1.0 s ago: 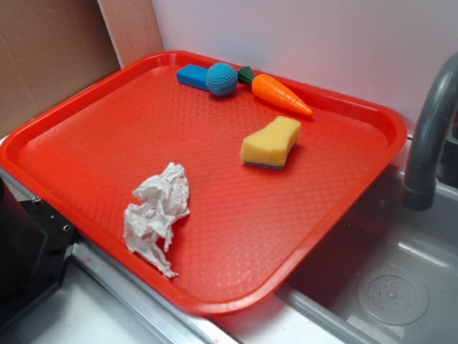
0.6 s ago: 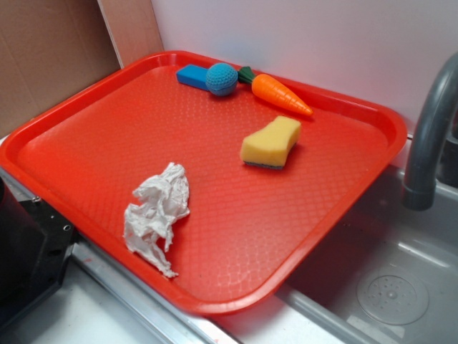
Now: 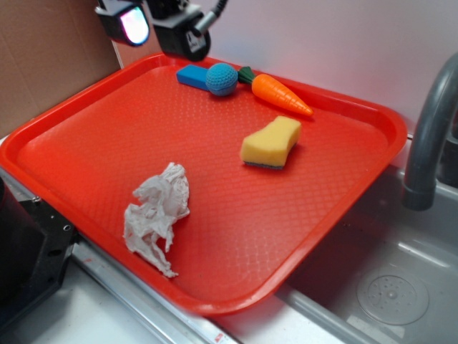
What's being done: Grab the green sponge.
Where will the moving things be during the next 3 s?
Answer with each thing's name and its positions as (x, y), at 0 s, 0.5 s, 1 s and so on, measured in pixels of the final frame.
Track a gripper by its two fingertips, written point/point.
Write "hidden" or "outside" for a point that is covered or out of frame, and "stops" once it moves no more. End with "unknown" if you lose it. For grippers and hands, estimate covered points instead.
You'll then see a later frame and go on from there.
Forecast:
yellow sponge with green scouring pad: (270, 143) (270, 143) (270, 143) (269, 143) (261, 142) (197, 80) (147, 9)
robot's right gripper: (142, 43)/(189, 51) (144, 43)/(192, 51) (223, 89)/(284, 89) (252, 129)/(308, 131) (255, 164)/(295, 167) (214, 111)/(241, 113) (156, 27)/(177, 31)

